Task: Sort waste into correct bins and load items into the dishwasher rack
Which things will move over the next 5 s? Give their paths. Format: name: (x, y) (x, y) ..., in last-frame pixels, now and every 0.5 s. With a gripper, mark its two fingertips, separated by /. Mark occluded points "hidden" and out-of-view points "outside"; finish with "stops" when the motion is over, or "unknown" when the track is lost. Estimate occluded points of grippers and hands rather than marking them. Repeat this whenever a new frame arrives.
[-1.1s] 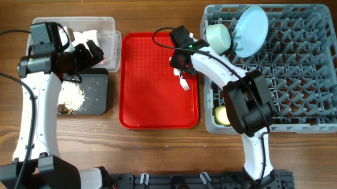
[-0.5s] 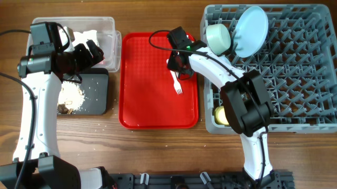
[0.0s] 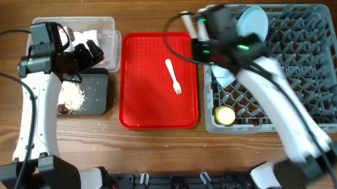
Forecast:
white plastic fork: (174, 77) (174, 77) (174, 77) (174, 77) (174, 77) (174, 77) (173, 77) (171, 78) (177, 69) (208, 82) (246, 104)
robot's right gripper: (202, 48)/(203, 48) (247, 81)/(248, 81) (246, 91)/(246, 91) (248, 92)/(253, 93) (230, 51)/(239, 52) (173, 65)/(181, 64) (172, 72)/(179, 72) (171, 79)/(176, 78) (172, 82)/(172, 82) (255, 63)/(256, 63) (241, 92)/(255, 93)

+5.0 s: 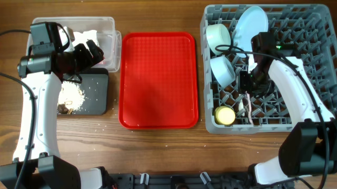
robot's left gripper: (80, 66)/(102, 53) (80, 66)/(102, 53) (80, 66)/(102, 53) (80, 66)/(102, 53) (80, 66)/(102, 53) (80, 66)/(102, 53) (79, 67)/(101, 54) (70, 66)/(97, 59) (79, 96)/(106, 93) (84, 102)/(109, 98) (83, 102)/(109, 98)
robot's right gripper: (241, 92)/(255, 93) (254, 62)/(289, 64) (270, 66)/(311, 67) (247, 86)/(278, 85) (239, 96)/(266, 95) stops

